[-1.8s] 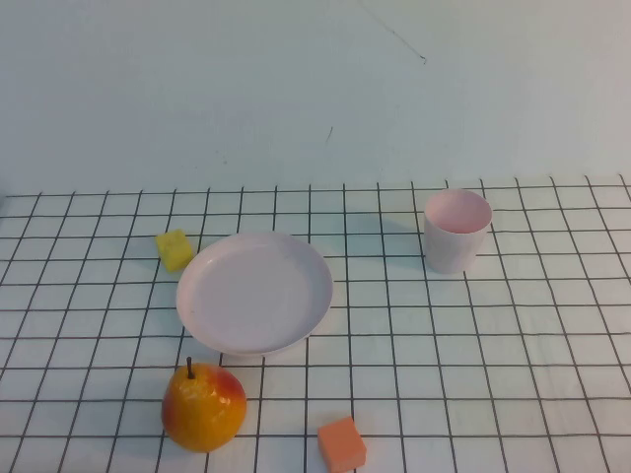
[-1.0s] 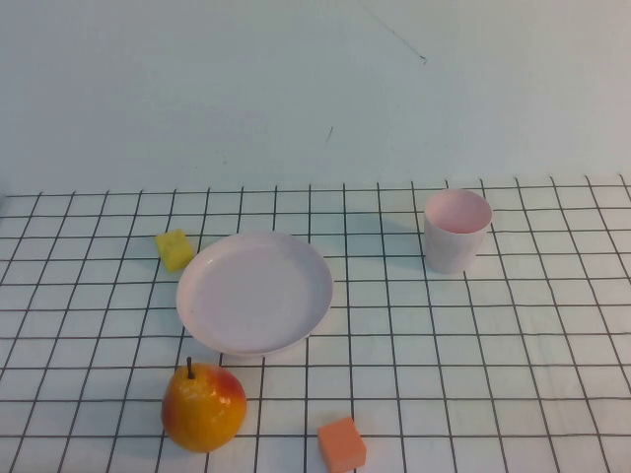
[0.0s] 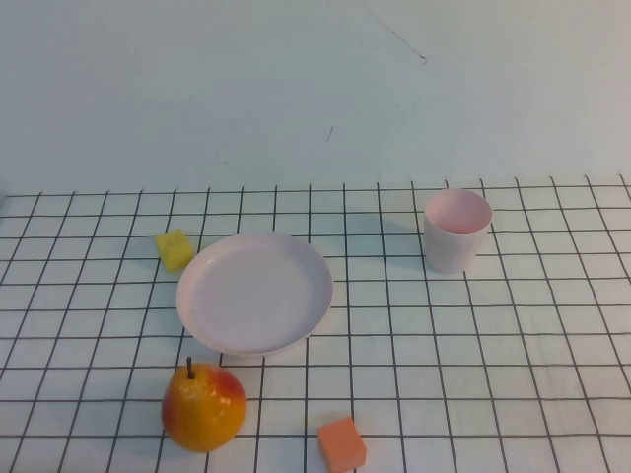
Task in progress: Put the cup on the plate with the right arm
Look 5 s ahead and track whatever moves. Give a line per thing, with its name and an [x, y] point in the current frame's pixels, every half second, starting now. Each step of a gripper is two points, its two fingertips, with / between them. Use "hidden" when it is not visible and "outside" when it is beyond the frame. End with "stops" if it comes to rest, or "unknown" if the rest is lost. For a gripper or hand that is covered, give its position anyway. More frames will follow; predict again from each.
pink cup: [456, 231] [456, 231] [456, 231] [456, 231] [456, 231] [456, 231] [458, 232] [419, 217] [325, 224] [270, 263] [264, 259]
robot's right gripper: outside outside outside outside outside [540, 155]/[563, 142] [468, 213]/[494, 194] [470, 199]/[471, 198] [300, 193]/[301, 191] [285, 236]/[286, 235] [267, 239]/[283, 221]

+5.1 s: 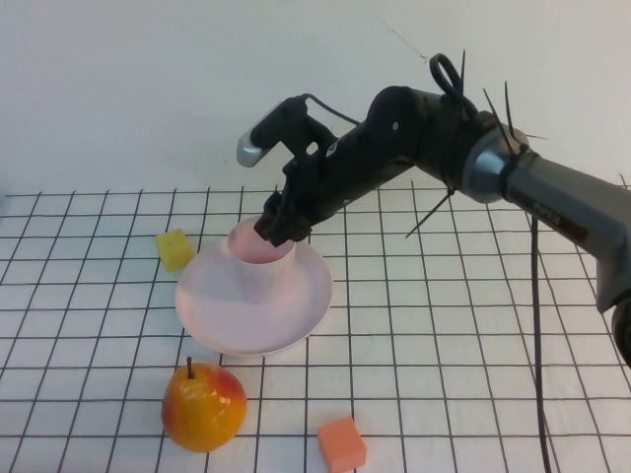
robot's right gripper: [263, 230]/[279, 211] [261, 134]/[277, 109] outside outside outside outside outside outside outside stops

